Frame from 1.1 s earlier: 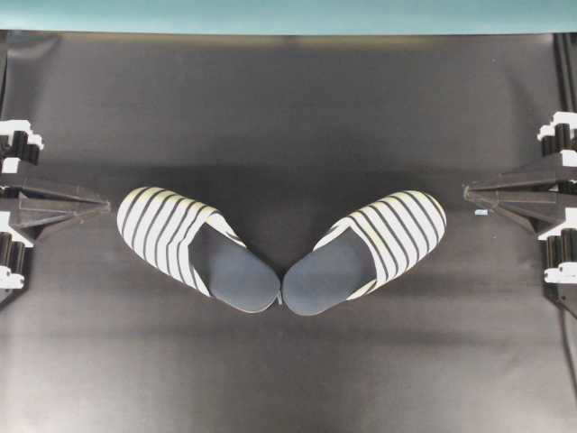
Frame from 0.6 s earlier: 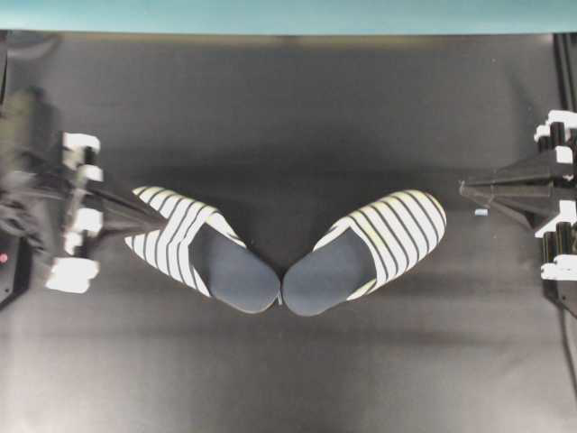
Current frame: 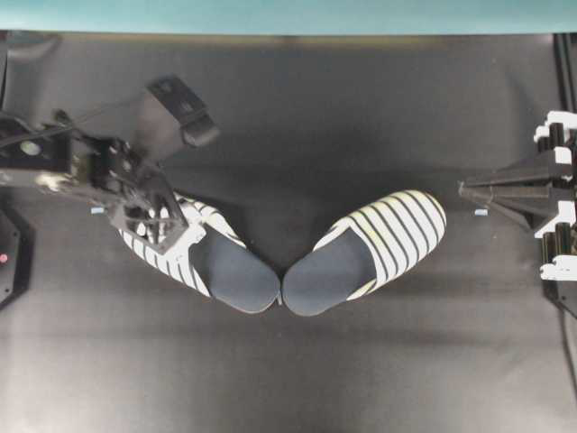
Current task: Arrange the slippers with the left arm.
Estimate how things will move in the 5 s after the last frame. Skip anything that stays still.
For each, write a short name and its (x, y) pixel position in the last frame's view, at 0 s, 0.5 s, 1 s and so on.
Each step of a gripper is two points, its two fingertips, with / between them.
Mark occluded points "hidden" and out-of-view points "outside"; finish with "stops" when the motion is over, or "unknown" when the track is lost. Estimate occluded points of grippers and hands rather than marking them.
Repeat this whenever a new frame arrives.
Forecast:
striped slipper: (197, 249) (199, 252) (207, 261) (216, 257) (225, 249) (233, 242) stops
striped slipper: (367, 252) (367, 252) (367, 252) (367, 252) (367, 252) (367, 252) (367, 252) (367, 252) (364, 251) (360, 251) (338, 242)
robot's left gripper: (175, 192)/(202, 222) (169, 212)/(211, 245) (187, 229)/(192, 235) (215, 224)/(217, 230) (227, 210)/(229, 216) (229, 205)/(236, 225) (251, 174)/(266, 229) (363, 204)/(326, 255) (393, 218)/(358, 258) (380, 226)/(376, 231) (353, 206)/(351, 212)

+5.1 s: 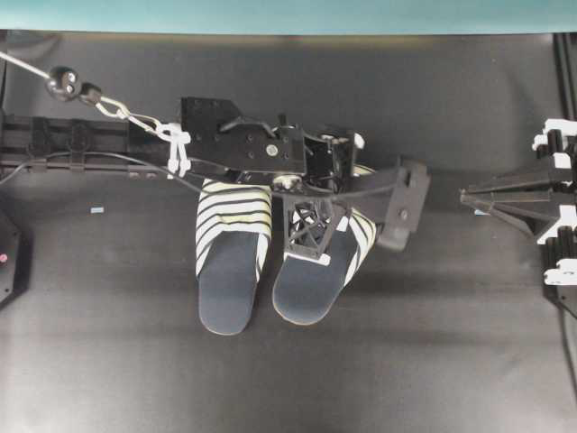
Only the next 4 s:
striped slipper: (333, 240) (316, 231) (307, 238) (307, 242) (306, 231) (305, 224) stops
robot's left gripper: (348, 202)/(347, 209) (322, 188)/(322, 194) (309, 204)/(310, 210) (307, 210)/(312, 242) (283, 164)/(300, 211) (300, 176)/(313, 229) (262, 176)/(268, 240) (190, 172)/(191, 239) (129, 178)/(128, 243)
robot's right gripper: (470, 200)/(469, 192) (470, 200)/(469, 192) (470, 200)/(469, 192) (470, 200)/(469, 192) (471, 201)/(470, 193) (472, 204)/(470, 196) (472, 204)/(471, 196) (471, 206)/(470, 198) (468, 223)/(467, 216)

